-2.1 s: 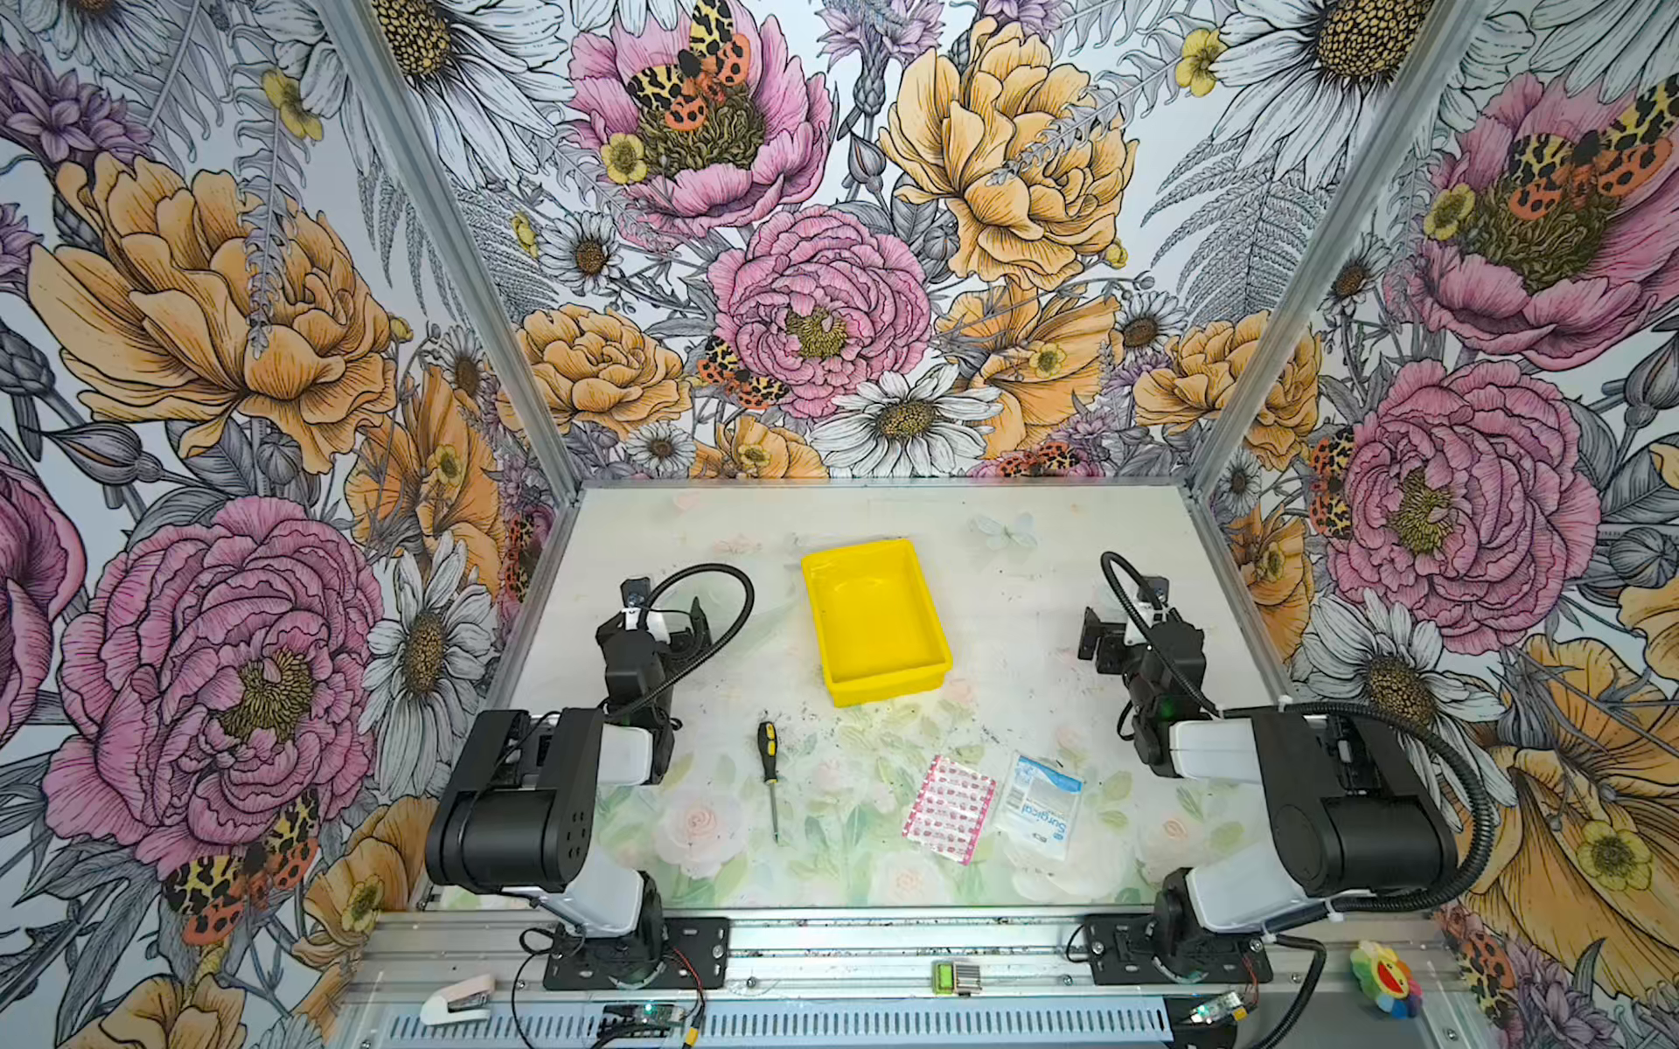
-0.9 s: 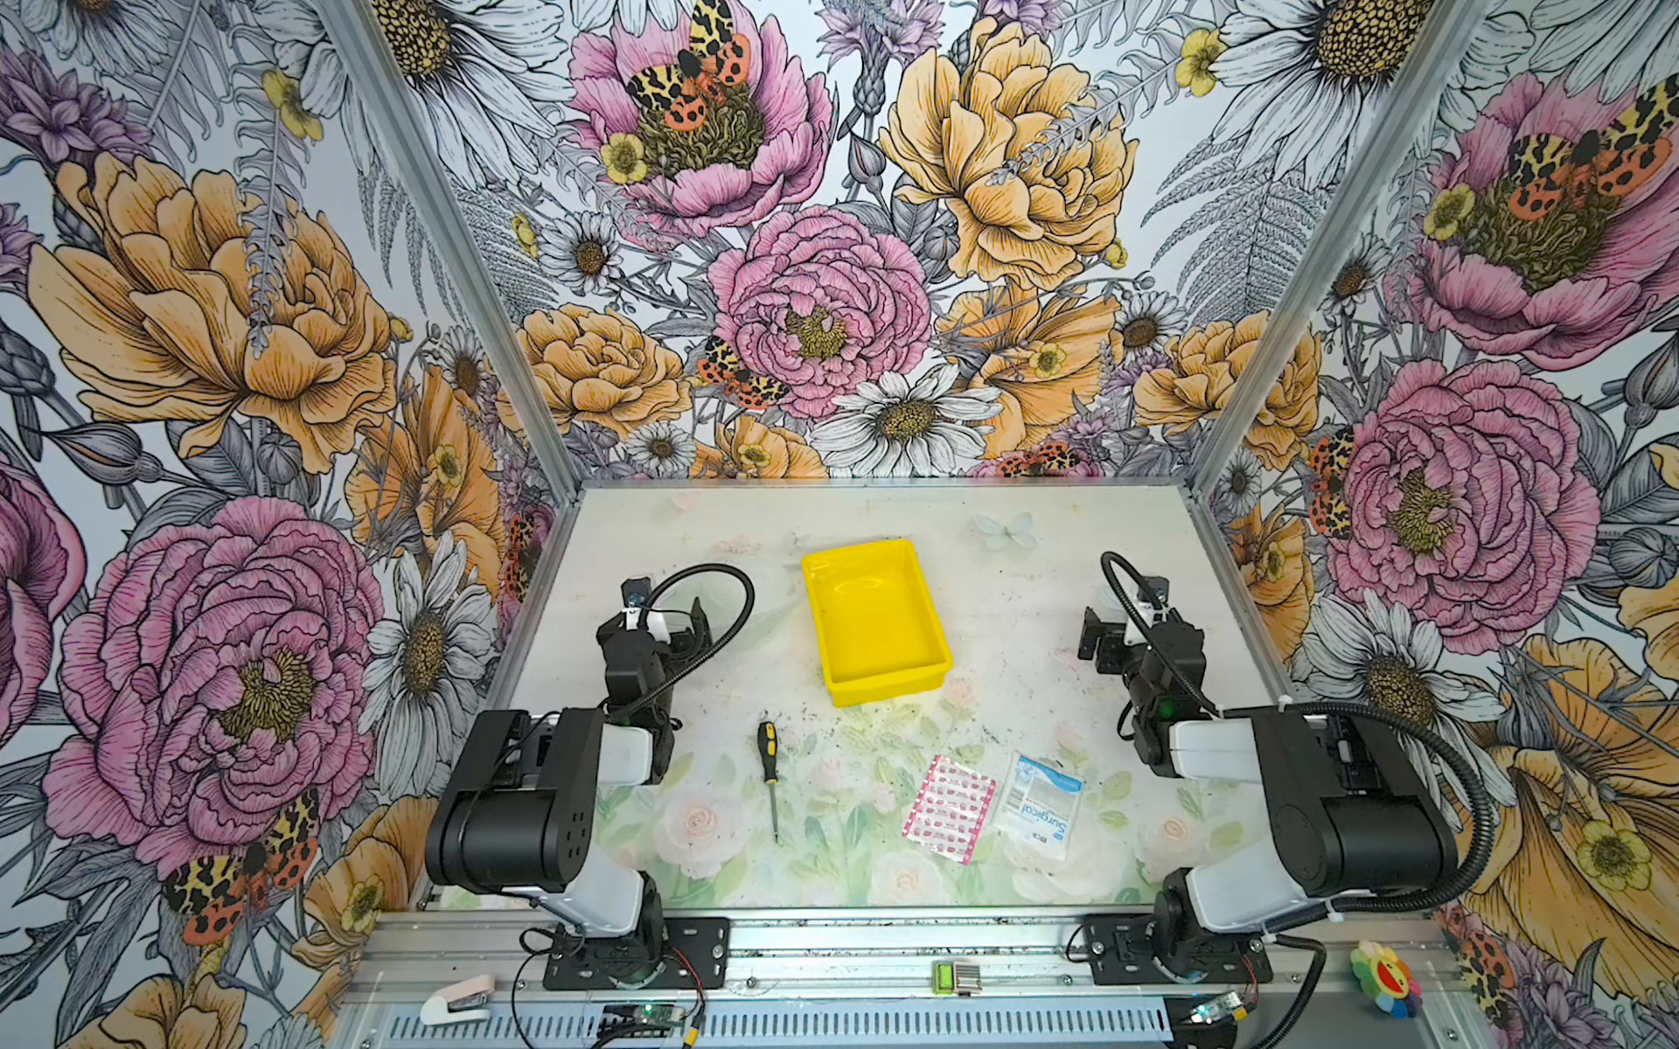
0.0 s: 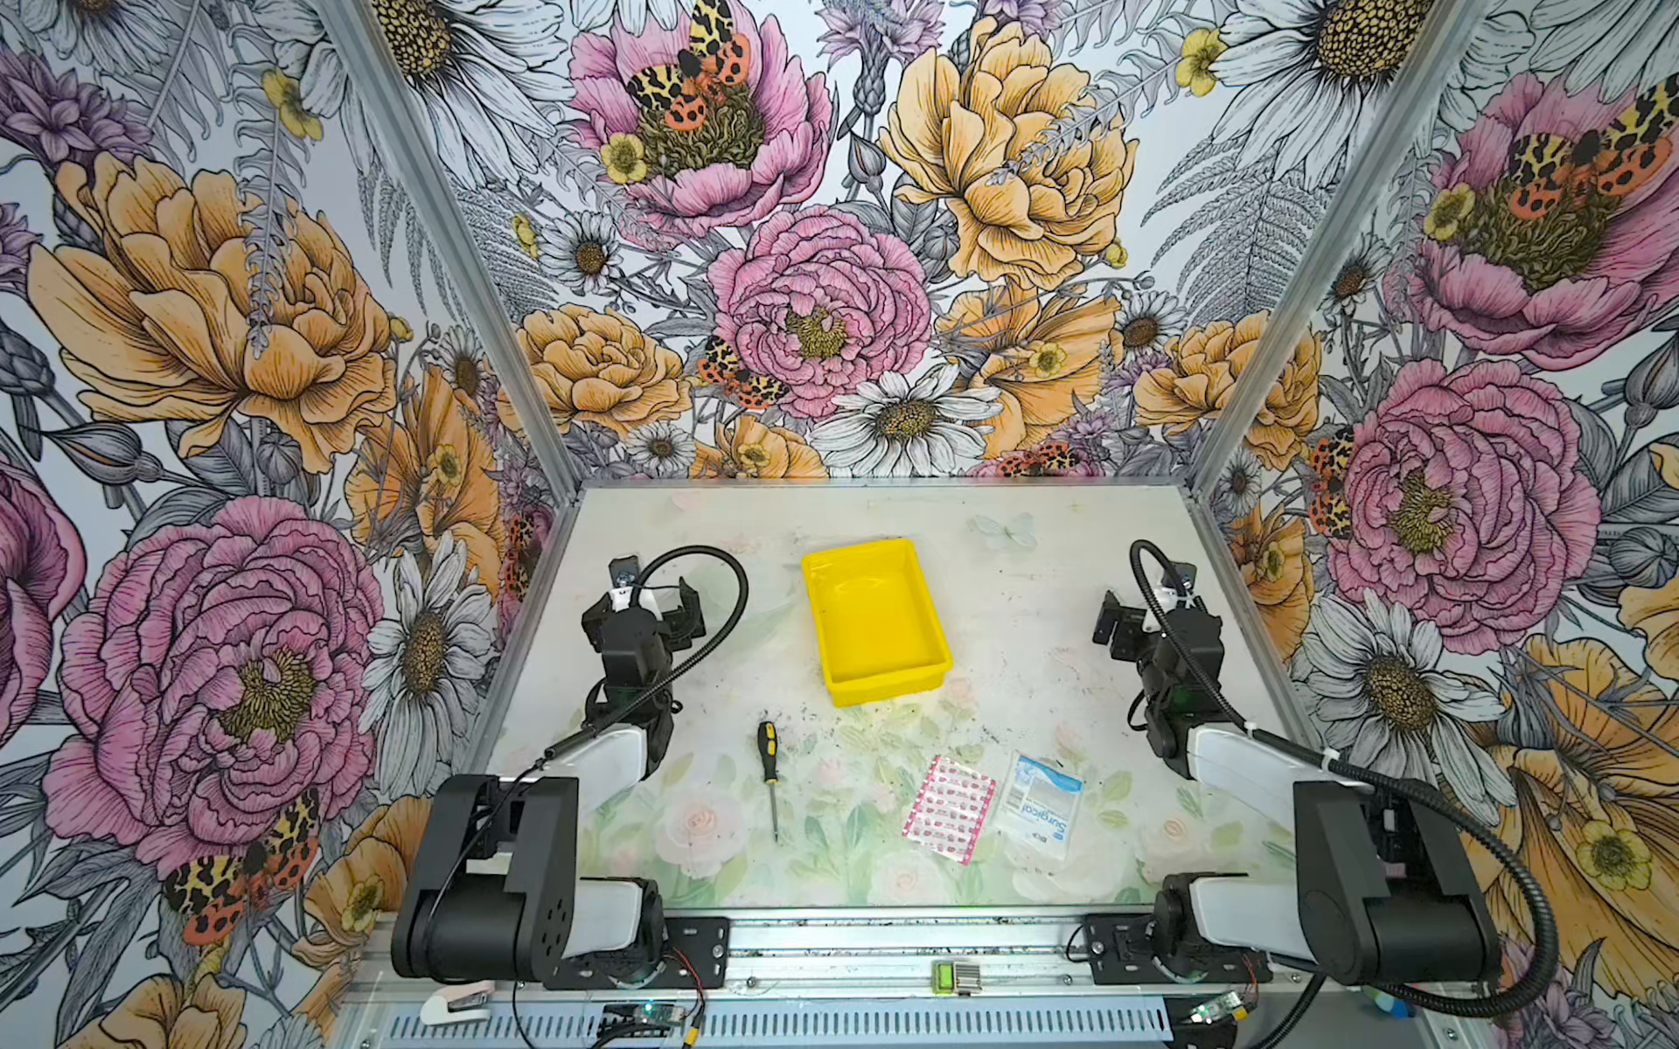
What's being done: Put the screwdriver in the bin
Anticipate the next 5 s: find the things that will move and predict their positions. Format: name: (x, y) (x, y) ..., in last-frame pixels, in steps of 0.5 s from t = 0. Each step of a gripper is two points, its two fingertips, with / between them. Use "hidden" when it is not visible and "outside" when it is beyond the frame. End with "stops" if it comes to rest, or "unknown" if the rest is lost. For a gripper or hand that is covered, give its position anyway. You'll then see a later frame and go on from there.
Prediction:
black and yellow screwdriver: (769, 771) (769, 771) (769, 771) (769, 771) (769, 771) (770, 771) (778, 760) (784, 703) (814, 633) (840, 582) (857, 606)
robot's left gripper: (614, 595)/(683, 583) (642, 605)/(709, 590) (719, 665)/(783, 645) (735, 720)/(798, 695) (735, 750)/(794, 727) (754, 753)/(789, 740) (764, 748)/(779, 742) (771, 680)/(787, 675) (792, 577)/(808, 573) (829, 556)/(844, 553) (846, 581)/(860, 577)
robot's right gripper: (1108, 595)/(1178, 606) (1066, 597)/(1139, 604) (987, 628)/(1050, 608) (911, 690)/(954, 635) (873, 770)/(897, 693) (873, 779)/(895, 701) (876, 772)/(900, 695) (883, 733)/(915, 663) (894, 679)/(938, 621) (913, 649)/(965, 604) (929, 660)/(982, 619)

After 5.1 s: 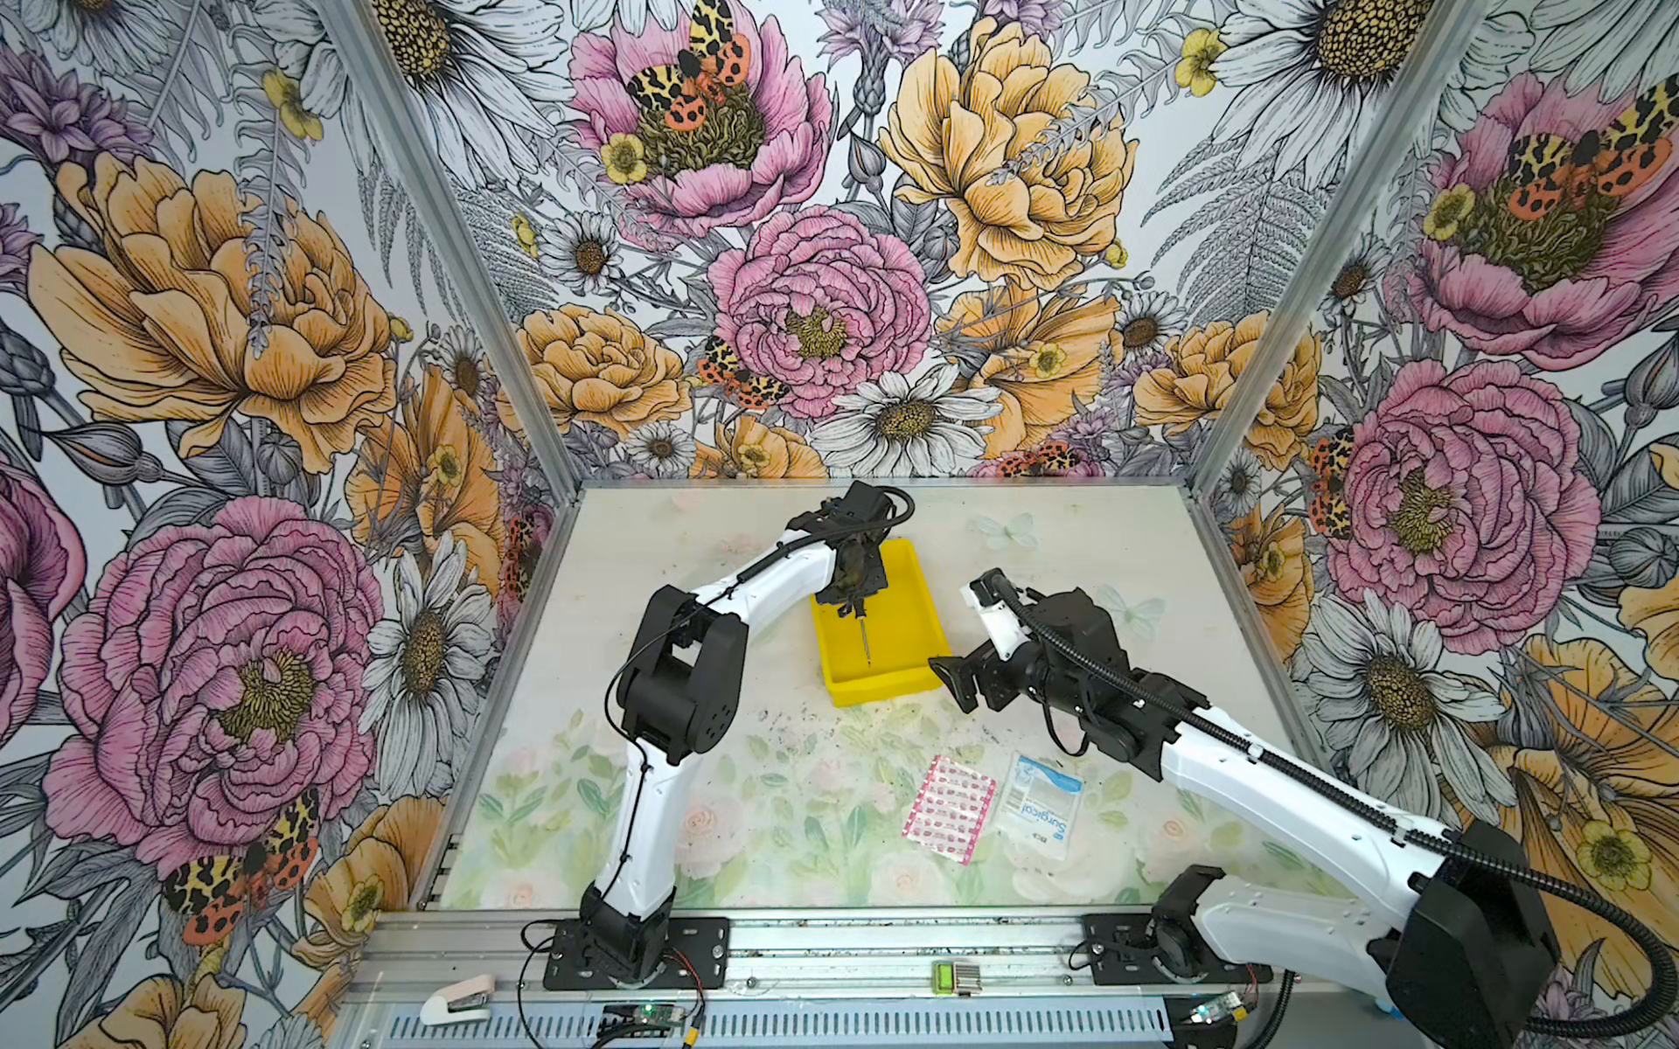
robot's left gripper: (849, 587)/(863, 584) (853, 604)/(867, 600) (857, 607)/(870, 604) (861, 607)/(874, 603) (861, 604)/(888, 598) (844, 597)/(901, 586) (785, 600)/(855, 595) (680, 619)/(753, 608) (621, 651)/(695, 635) (607, 659)/(676, 641) (614, 639)/(680, 623)
robot's right gripper: (930, 663)/(984, 622) (938, 664)/(992, 626) (938, 661)/(993, 623) (939, 664)/(993, 627) (941, 657)/(997, 621) (952, 634)/(1011, 602) (1007, 615)/(1077, 599) (1080, 620)/(1158, 631) (1099, 640)/(1180, 654) (1127, 647)/(1203, 665) (1112, 631)/(1183, 643)

